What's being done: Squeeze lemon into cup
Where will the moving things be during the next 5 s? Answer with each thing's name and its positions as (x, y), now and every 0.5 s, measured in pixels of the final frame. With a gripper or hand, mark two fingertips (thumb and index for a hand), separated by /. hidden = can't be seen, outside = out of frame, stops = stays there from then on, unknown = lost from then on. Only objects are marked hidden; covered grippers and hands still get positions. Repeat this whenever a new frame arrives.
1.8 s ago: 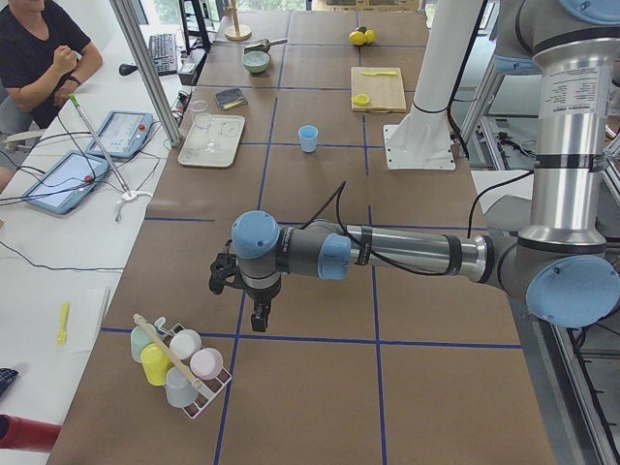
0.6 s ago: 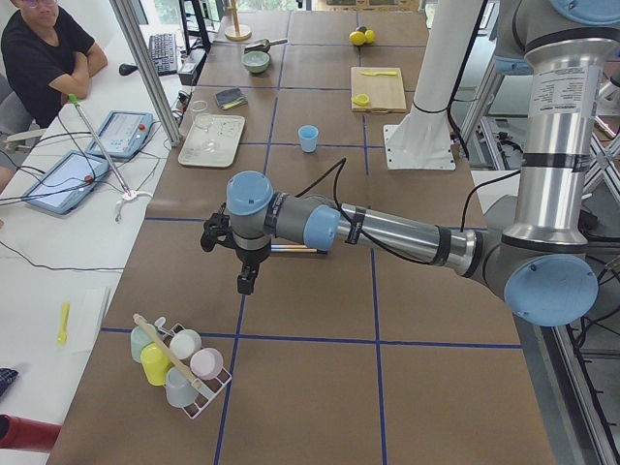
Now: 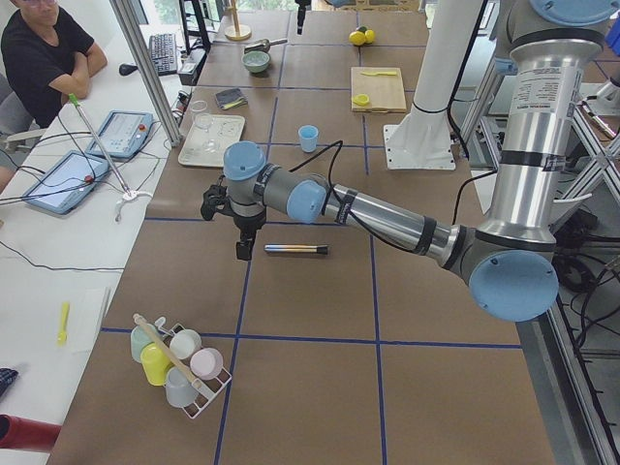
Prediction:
robot's left gripper: (247, 259)/(257, 231) (248, 243)/(258, 216) (246, 237)/(257, 210) (247, 234)/(257, 208) stops
robot's right gripper: (299, 36)/(300, 29) (318, 59)/(320, 52) (344, 86)/(345, 78) (359, 101)/(359, 91) (360, 105)/(360, 94) stops

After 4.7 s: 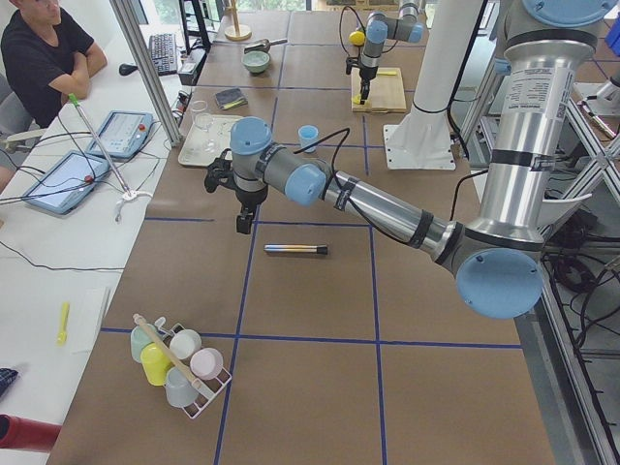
yellow lemon slice: (361, 99) (361, 96) (361, 93) (347, 81) (330, 89) (318, 102) (312, 119) hidden hidden hidden hidden
robot's left gripper: (247, 232)/(257, 205) (247, 232)/(257, 206) (247, 233)/(257, 206) (247, 233)/(257, 207) (253, 234)/(262, 208) (250, 244)/(260, 218) (250, 247)/(260, 220) (250, 248)/(260, 222) (250, 249)/(260, 223) (261, 247)/(268, 221) (286, 228)/(290, 205)
robot's right gripper: (362, 107)/(361, 98) (362, 104)/(362, 97) (360, 97)/(360, 90) (348, 87)/(349, 81) (329, 91)/(332, 85) (310, 113)/(314, 106) (306, 129)/(310, 120) (308, 133)/(312, 124) (305, 134)/(311, 121) (296, 120)/(302, 107) (290, 83)/(292, 71)

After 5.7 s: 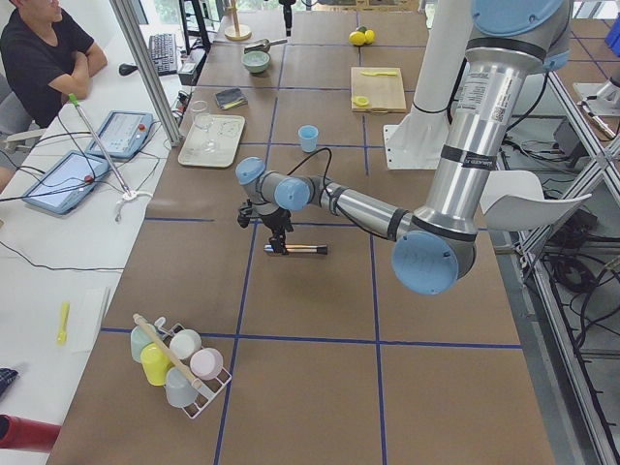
steel muddler with black tip: (296, 249) (296, 249) (296, 248) (295, 248) (294, 247) (283, 217) (270, 177) (269, 139) (272, 104) (287, 102) (296, 101)
hand on the left: (77, 54)/(83, 55) (121, 41)/(128, 47) (119, 39)/(126, 46) (111, 39)/(118, 47) (102, 39)/(110, 48) (97, 37)/(105, 46) (93, 34)/(102, 42) (88, 32)/(97, 38) (82, 29)/(92, 33) (77, 25)/(86, 29) (75, 24)/(83, 27)
robot's left gripper: (286, 253)/(291, 232) (288, 259)/(293, 238) (289, 259)/(294, 240) (288, 260)/(292, 243) (287, 255)/(289, 248) (279, 229)/(281, 223) (259, 178)/(262, 172) (263, 137)/(267, 133) (265, 105)/(268, 100) (279, 103)/(282, 97) (292, 101)/(294, 94)
robot's right gripper: (289, 40)/(288, 31) (290, 27)/(289, 19) (290, 24)/(288, 17) (289, 24)/(288, 17) (289, 24)/(288, 16) (290, 23)/(288, 16) (292, 20)/(292, 12) (299, 12)/(298, 4) (307, 4)/outside stops

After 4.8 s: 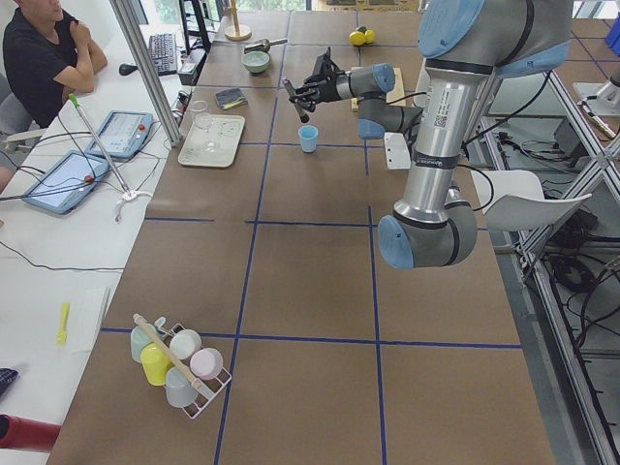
steel muddler with black tip: (295, 101) (298, 101) (300, 101) (300, 106) (300, 112) (302, 117) (303, 121) (291, 105) (283, 106) (291, 137) (301, 169)
robot's left gripper: (290, 101)/(292, 94) (295, 101)/(297, 94) (295, 99)/(298, 93) (294, 105)/(297, 99) (293, 113)/(296, 108) (296, 120)/(298, 115) (299, 120)/(301, 115) (288, 98)/(292, 93) (276, 105)/(280, 100) (269, 143)/(273, 137) (284, 177)/(286, 170)

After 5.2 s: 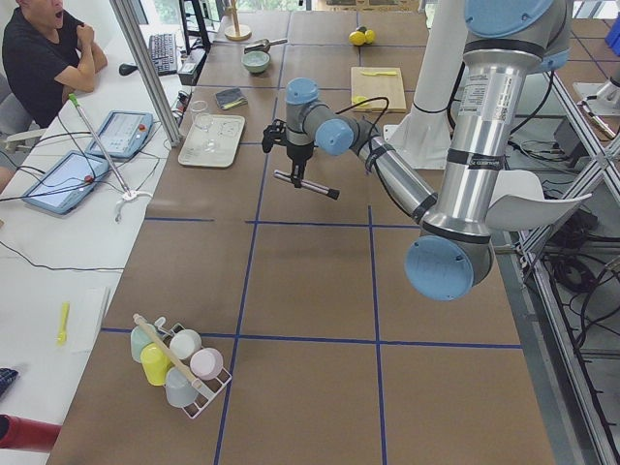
steel muddler with black tip: (306, 184) (318, 209) (313, 221) (305, 231) (302, 236) (302, 238) hidden hidden hidden hidden hidden
hand on the left: (80, 28)/(88, 30) (79, 29)/(88, 32) (81, 30)/(91, 36) (83, 31)/(95, 40) (85, 32)/(97, 42) stops
robot's left gripper: (297, 187)/(299, 181) (312, 214)/(313, 207) (308, 230)/(308, 223) (298, 236)/(299, 229) (294, 242)/(295, 233) (272, 237)/(275, 215) (243, 245)/(251, 219) (254, 304)/(266, 274) (259, 324)/(268, 291) (259, 328)/(265, 294) (261, 330)/(265, 295)

